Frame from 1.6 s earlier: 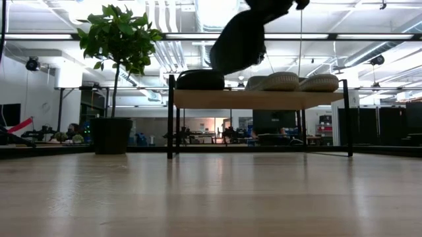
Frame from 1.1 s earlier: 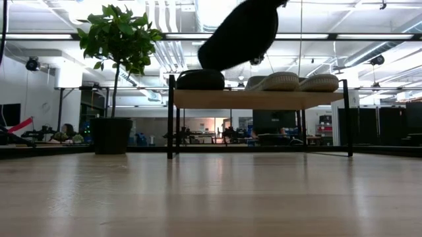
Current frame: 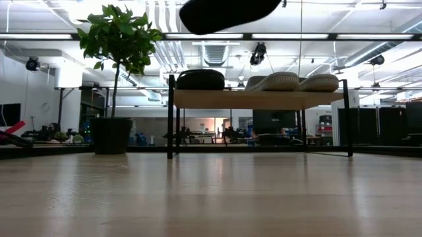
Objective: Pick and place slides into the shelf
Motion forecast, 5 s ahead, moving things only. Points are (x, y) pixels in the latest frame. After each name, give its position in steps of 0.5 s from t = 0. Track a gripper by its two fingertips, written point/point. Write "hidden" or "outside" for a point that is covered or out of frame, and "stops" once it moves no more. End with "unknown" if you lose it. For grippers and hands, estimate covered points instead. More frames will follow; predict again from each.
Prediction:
black slide sandal: (230, 8) (224, 5) (219, 4) (217, 4) (214, 2) (198, 1) (199, 1) (197, 0) (198, 1) (201, 1) (188, 0)

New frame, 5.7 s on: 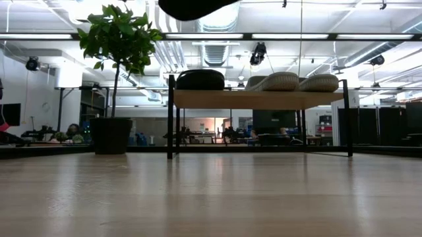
black slide sandal: (201, 1) (202, 1) (202, 2) (205, 3) (218, 6) (228, 13) (237, 22) (246, 32) (246, 42) (242, 51) (246, 53)
robot's right gripper: outside outside outside outside outside outside outside outside (249, 11)/(251, 11) (242, 23)/(244, 23) (249, 29)/(250, 28)

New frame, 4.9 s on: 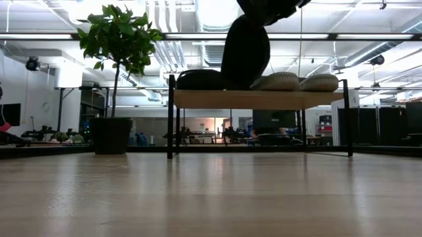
black slide sandal: (245, 53) (248, 53) (252, 55) (254, 54) (256, 50) (261, 47) (267, 45) (266, 46) (261, 51) stops
beige slide sandal: (273, 82) (275, 82) (278, 83) (282, 83) stops
robot's right gripper: (247, 27)/(249, 27) (256, 30)/(257, 29) (259, 34)/(261, 33) (260, 34)/(261, 33) (255, 16)/(256, 15) (255, 2)/(256, 1) (274, 4)/(274, 3) (280, 19)/(280, 17) (263, 28)/(263, 26) (268, 33)/(268, 31) (267, 31)/(267, 29)

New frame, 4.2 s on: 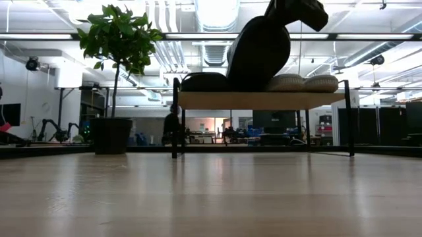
black slide sandal: (258, 53) (260, 53) (262, 53) (260, 50) (255, 45) (250, 40) (249, 47) (253, 53) (255, 53) (255, 55) (256, 62)
beige slide sandal: (282, 84) (283, 84) (284, 84) (282, 84) (278, 85) (274, 85) (273, 85) (274, 85) (276, 85) (277, 86) (280, 87)
robot's right gripper: (261, 31)/(261, 29) (267, 31)/(267, 29) (268, 32)/(268, 30) (266, 25)/(266, 24) (259, 23)/(260, 21) (254, 16)/(255, 15) (249, 21)/(250, 20) (253, 29)/(254, 27) (259, 31)/(260, 30) (254, 27)/(256, 26) (257, 43)/(258, 42)

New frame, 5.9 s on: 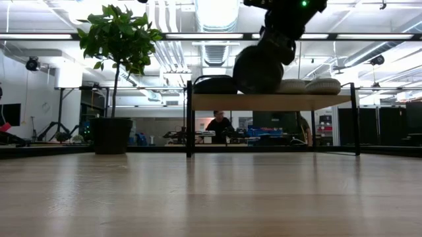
black slide sandal: (258, 68) (256, 61) (261, 65) (264, 69) (264, 74) (262, 75) (261, 75) (261, 77) (262, 79) stops
robot's right gripper: (256, 58)/(257, 57) (252, 40)/(253, 39) (261, 46)/(261, 44) (270, 60)/(270, 58) (264, 71)/(264, 69) (266, 72)/(266, 71) (262, 65)/(262, 63) (261, 69)/(262, 66) (263, 76)/(265, 72) (264, 74)/(266, 67) (263, 62)/(266, 56)

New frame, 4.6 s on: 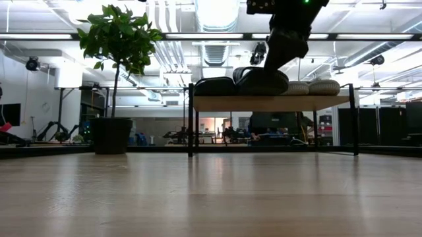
robot's left gripper: outside outside outside outside outside outside outside outside outside outside (160, 29)/(158, 24)
robot's right gripper: (264, 73)/(266, 65) (262, 55)/(265, 49) outside outside outside outside outside (320, 24)/(320, 24) (332, 36)/(332, 36) (331, 51)/(330, 51) (329, 52)/(329, 52)

